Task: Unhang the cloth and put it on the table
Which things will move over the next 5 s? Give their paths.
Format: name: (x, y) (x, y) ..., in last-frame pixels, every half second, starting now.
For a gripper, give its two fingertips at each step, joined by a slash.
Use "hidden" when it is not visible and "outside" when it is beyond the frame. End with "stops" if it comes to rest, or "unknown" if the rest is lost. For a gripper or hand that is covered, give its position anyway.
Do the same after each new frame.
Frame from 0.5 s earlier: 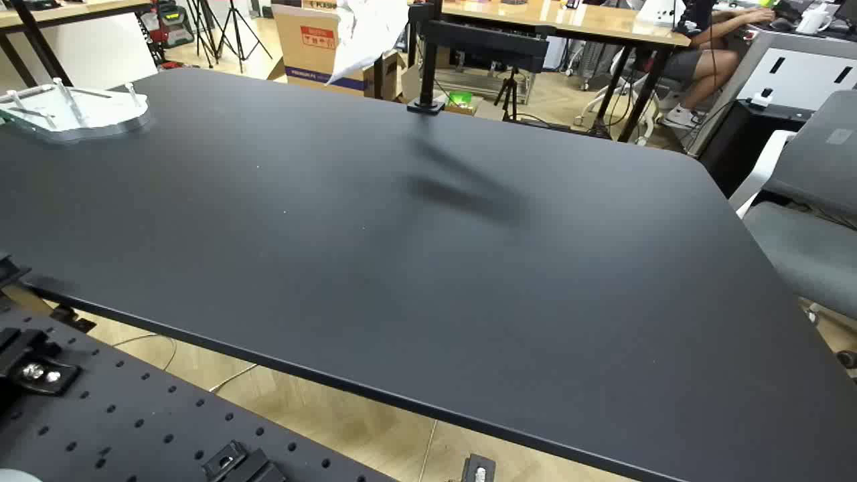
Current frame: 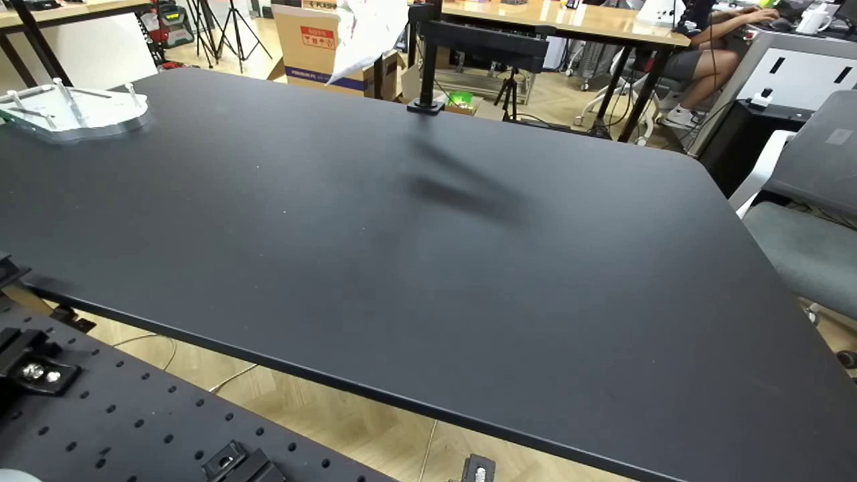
white cloth: (364, 33) (364, 33) (364, 33) (364, 33) (364, 33) (364, 33) (364, 33) (364, 34) (367, 37) (364, 41) (334, 52)

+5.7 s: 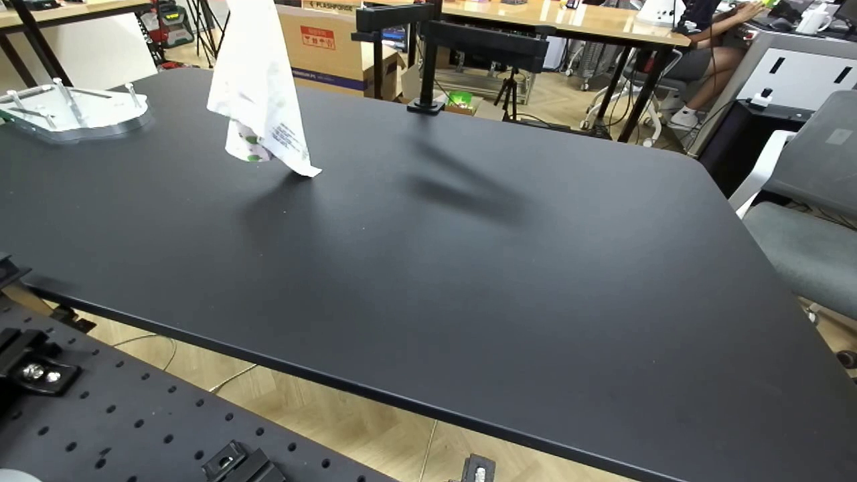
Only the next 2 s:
white cloth: (257, 94) (297, 124) (322, 148) (328, 159) (327, 162)
black robot gripper: outside (274, 37)/(280, 36) (295, 80)/(314, 77) (258, 83)/(309, 78) (224, 74)/(299, 66)

